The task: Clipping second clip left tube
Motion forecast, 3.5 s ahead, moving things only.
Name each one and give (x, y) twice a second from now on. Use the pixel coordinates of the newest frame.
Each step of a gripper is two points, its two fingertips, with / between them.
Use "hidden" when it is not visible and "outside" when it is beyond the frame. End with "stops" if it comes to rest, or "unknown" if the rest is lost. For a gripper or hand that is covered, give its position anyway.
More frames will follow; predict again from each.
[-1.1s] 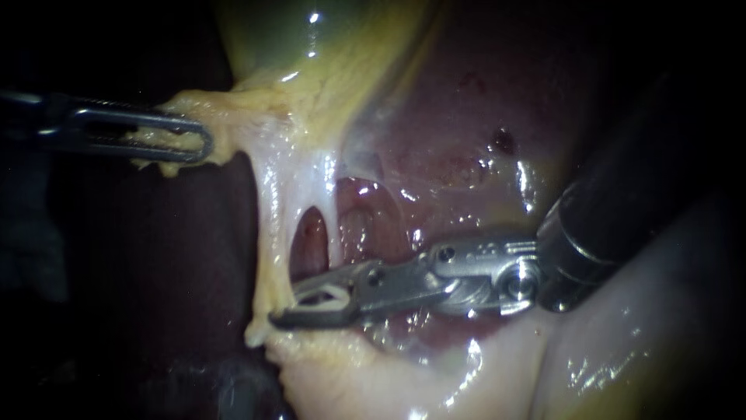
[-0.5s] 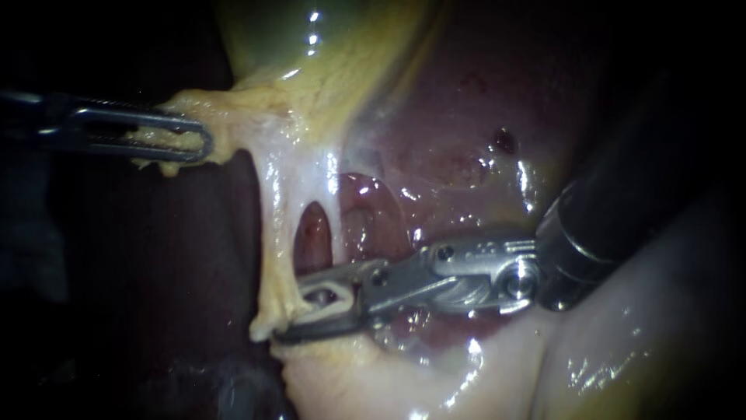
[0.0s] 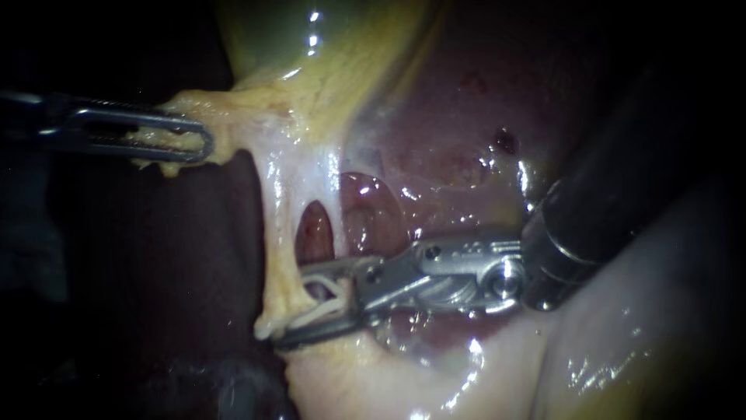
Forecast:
white surgical clip: (312, 302) (298, 303) (280, 308) (275, 317) (266, 329) (262, 335) (261, 336) (256, 324)
pale yellowish tissue tube: (281, 249) (288, 246) (279, 246) (274, 251) (270, 260) (268, 265) (269, 264) (269, 259)
right gripper: (274, 345)/(277, 280) (259, 339)/(263, 278) (234, 343)/(239, 281) (231, 355)/(232, 292) (224, 370)/(220, 307) (219, 380)/(216, 314) (220, 369)/(216, 324) (213, 339)/(212, 319)

